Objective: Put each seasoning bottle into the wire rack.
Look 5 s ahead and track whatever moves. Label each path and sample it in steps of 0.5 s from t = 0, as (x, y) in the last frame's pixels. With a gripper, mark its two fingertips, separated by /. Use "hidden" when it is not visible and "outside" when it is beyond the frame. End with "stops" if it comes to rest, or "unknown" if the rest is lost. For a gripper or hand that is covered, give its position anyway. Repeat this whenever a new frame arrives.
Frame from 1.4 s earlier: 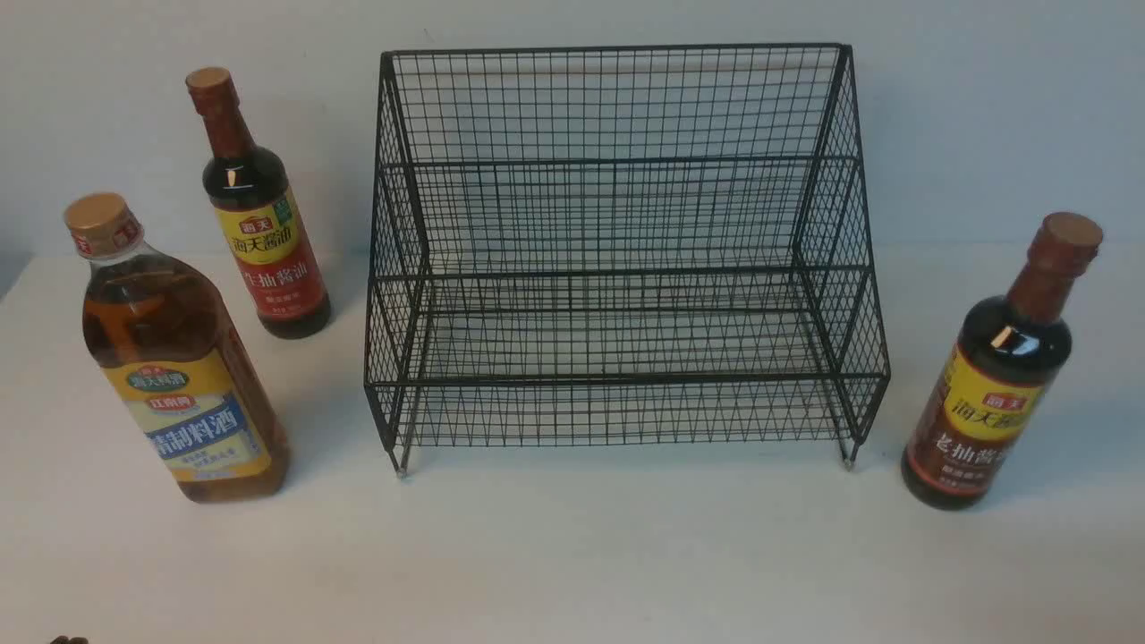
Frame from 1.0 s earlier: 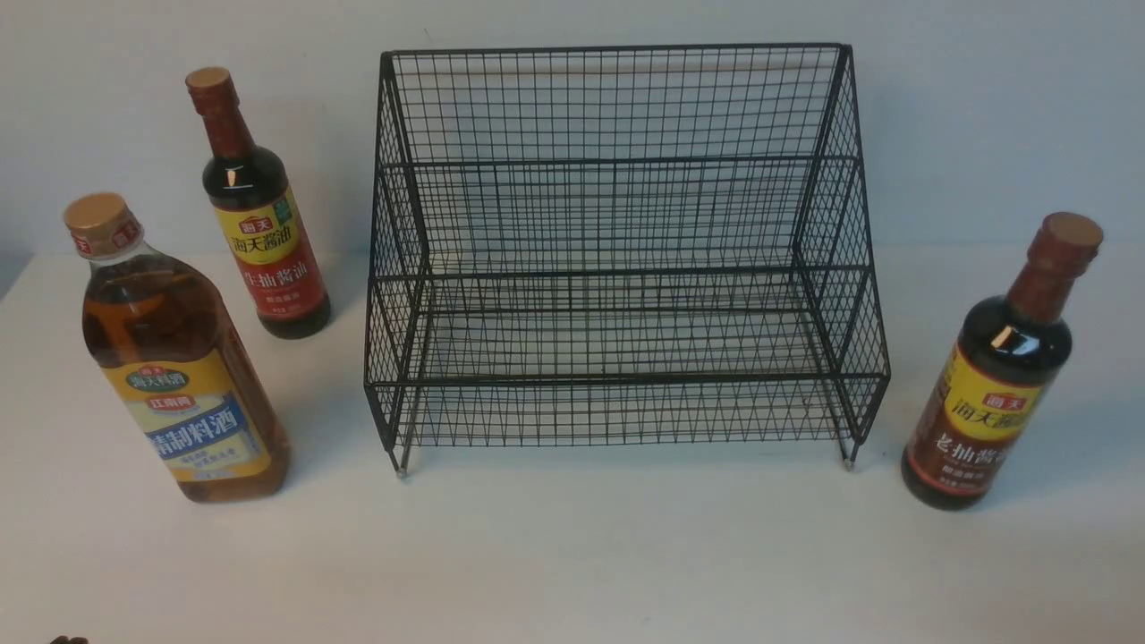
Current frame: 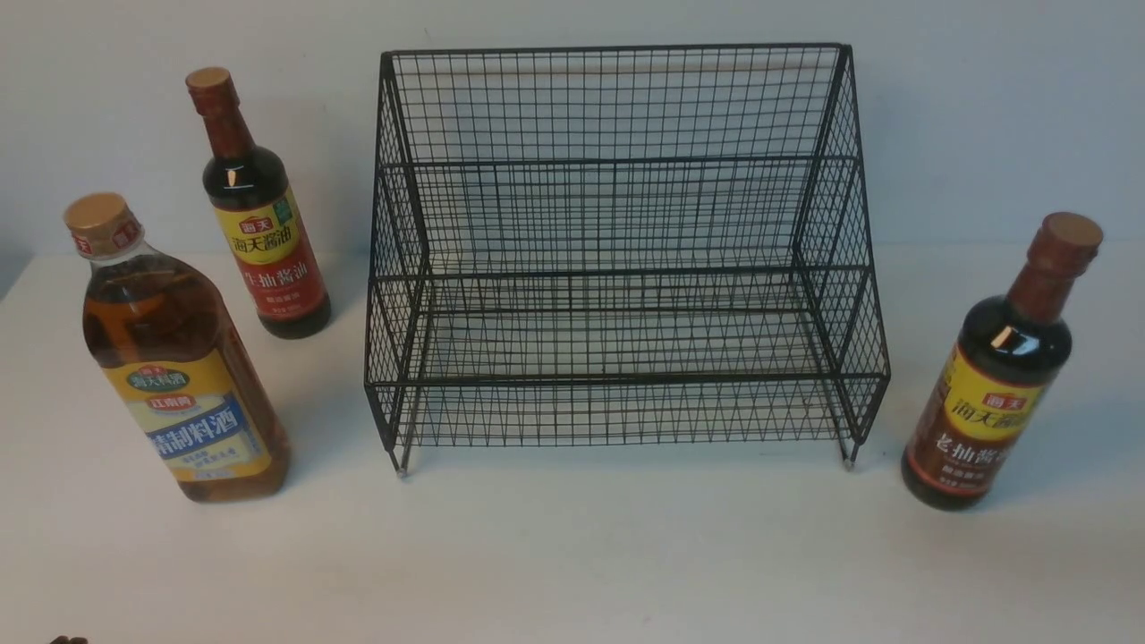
dark soy sauce bottle with brown label: (995, 372) (995, 372) (995, 372) (995, 372) (995, 372) (997, 374) (1026, 343) (993, 177) (882, 89) (817, 131) (782, 200)
robot's right gripper: outside outside outside outside (1078, 156)/outside (1047, 211)/(1112, 211) outside outside outside outside (784, 38)/(829, 34)

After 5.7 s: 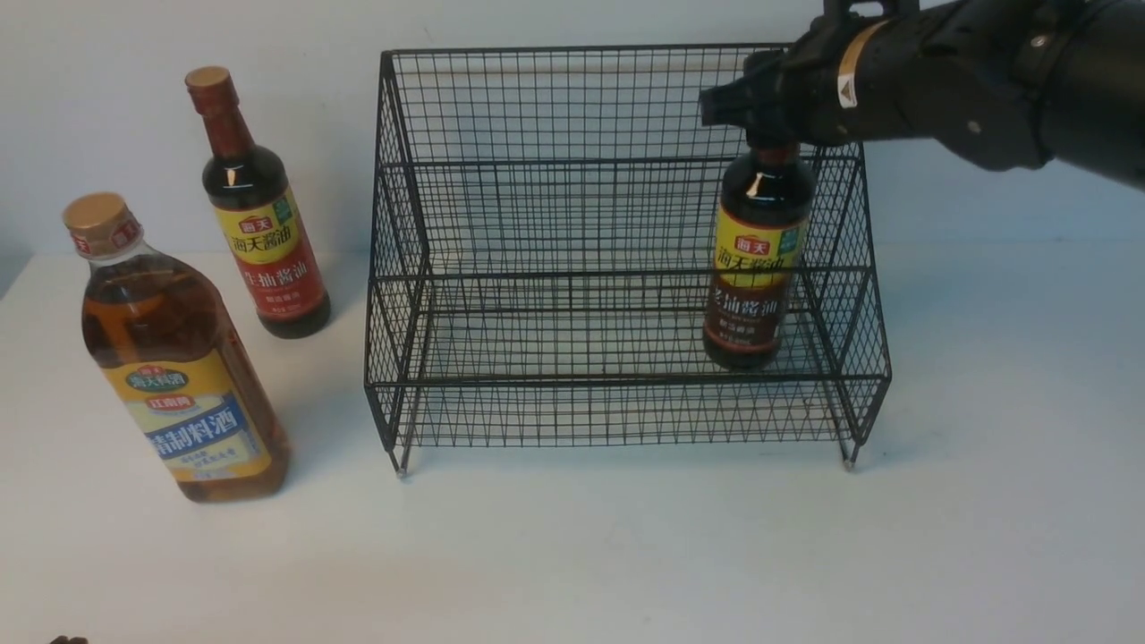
robot's left gripper: outside outside outside outside outside outside outside outside outside (77, 620)/(77, 620) outside
robot's right gripper: (772, 67)/(823, 63) outside outside outside outside outside outside stops

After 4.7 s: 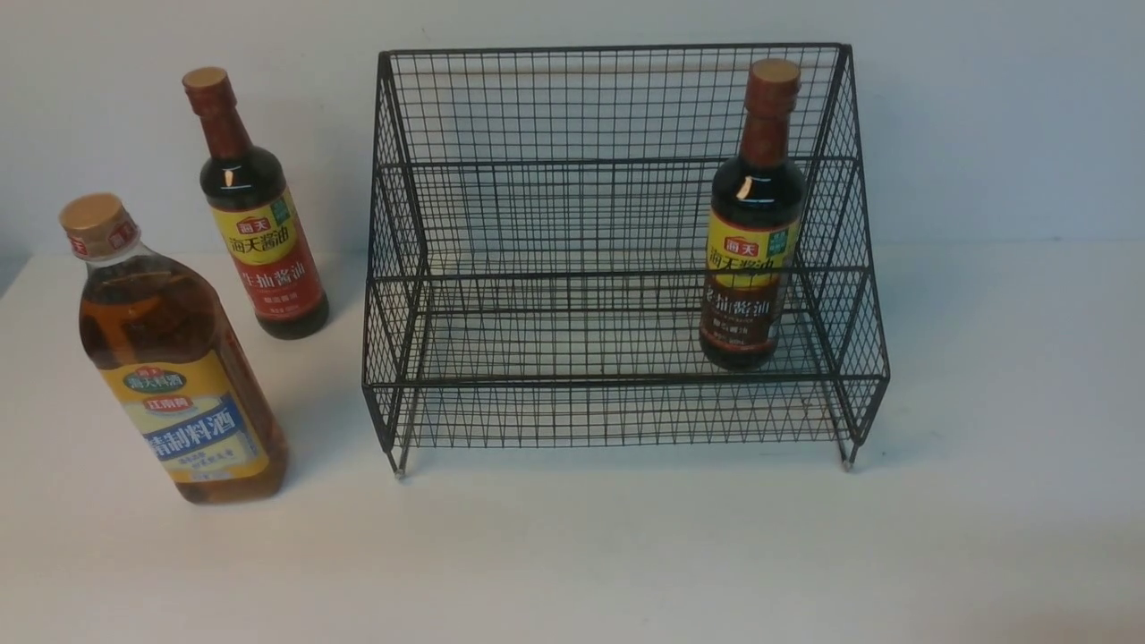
amber cooking wine bottle: (179, 360) (179, 360) (179, 360) (179, 360) (182, 360) (183, 333) (196, 198) (320, 90) (422, 10) (440, 39) (472, 93)
robot's left gripper: outside outside (26, 184)/(91, 178) (47, 184)/(143, 170) (102, 220)/(156, 212) (107, 206)/(162, 201) outside outside outside outside outside

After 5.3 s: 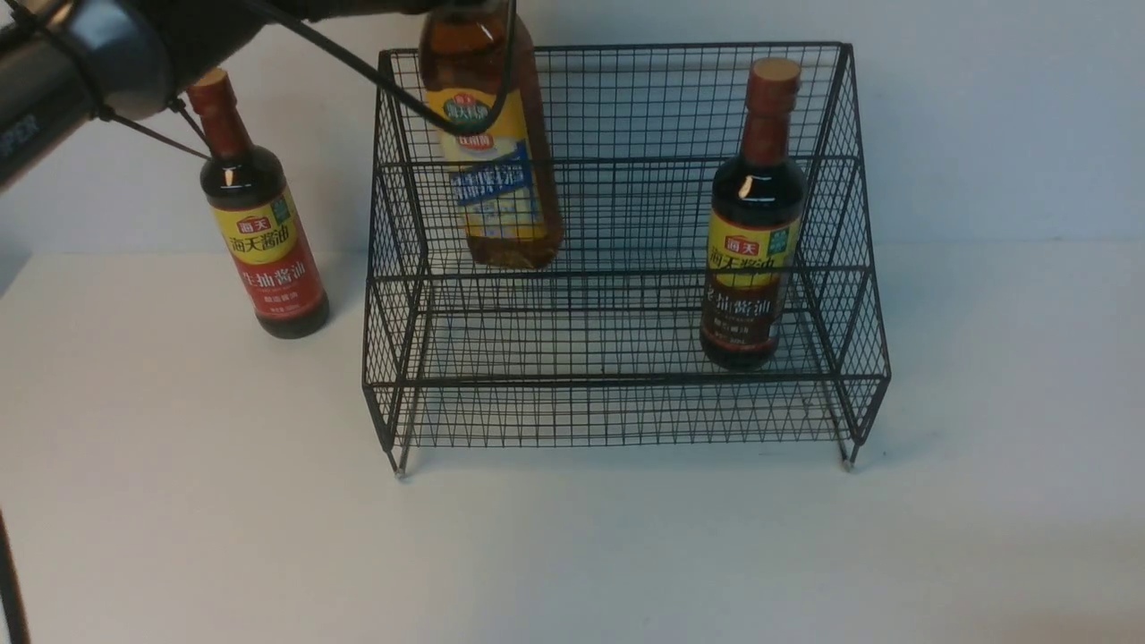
amber cooking wine bottle: (488, 122) (493, 146) (498, 158) (502, 159) (507, 159) stops
robot's left gripper: outside (467, 8)/(507, 5) outside outside (555, 166)/(555, 166) (502, 107)/(502, 107) (496, 96)/(496, 96) (525, 104)/(525, 104) (533, 144)/(533, 144) (540, 125)/(540, 125) (547, 139)/(547, 139)

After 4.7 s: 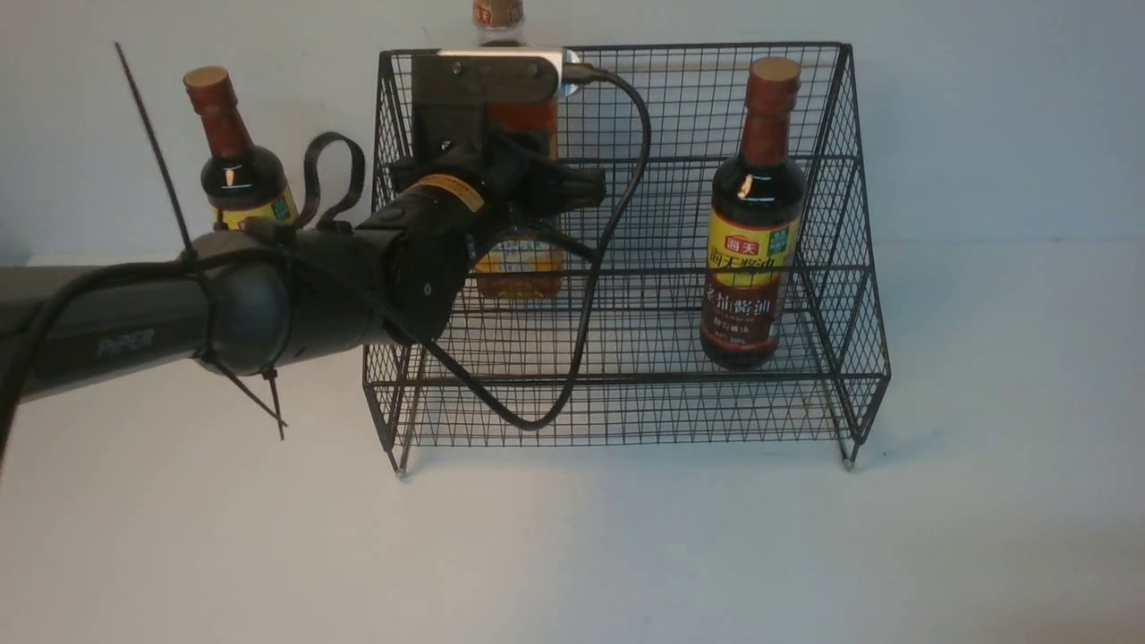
light soy sauce bottle with red label: (259, 215) (259, 215) (259, 215) (259, 215) (259, 215) (253, 208) (237, 193) (242, 181) (334, 180) (426, 179) (445, 231)
robot's left gripper: (545, 141)/(545, 141) (504, 108)/(504, 108) (199, 74)/(199, 74) (140, 70)/(179, 66) (157, 87)/(229, 83) (174, 91)/(241, 87) (211, 99)/(247, 97) outside outside outside (442, 63)/(483, 70)

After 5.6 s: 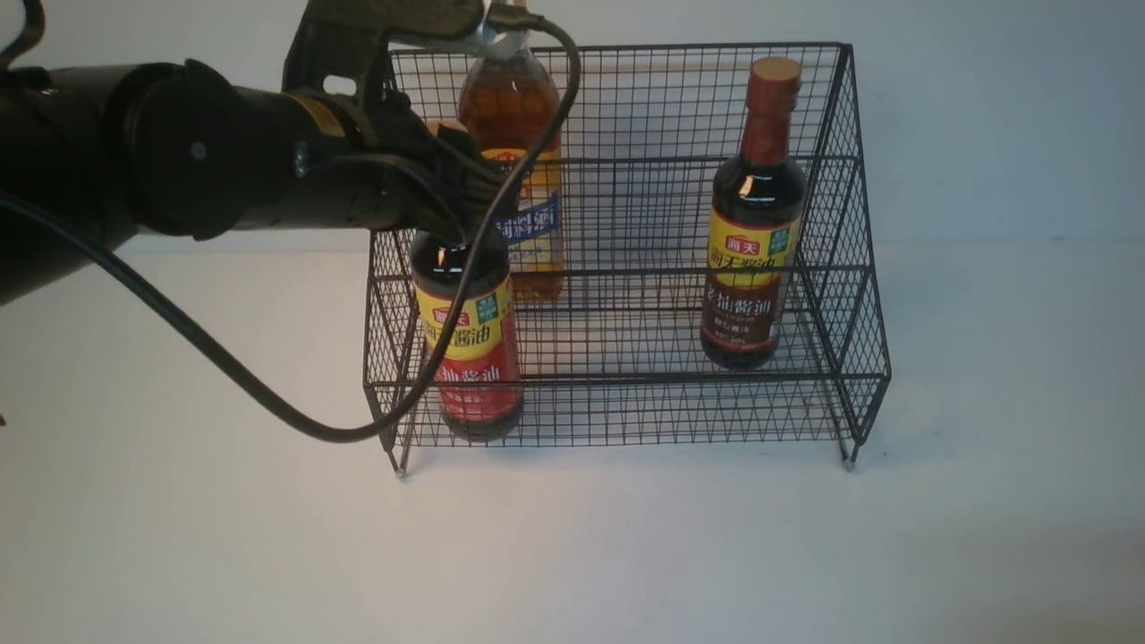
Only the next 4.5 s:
robot's left gripper: (456, 170)/(494, 178) (458, 174)/(496, 181) (441, 129)/(509, 137) outside outside outside outside outside outside outside

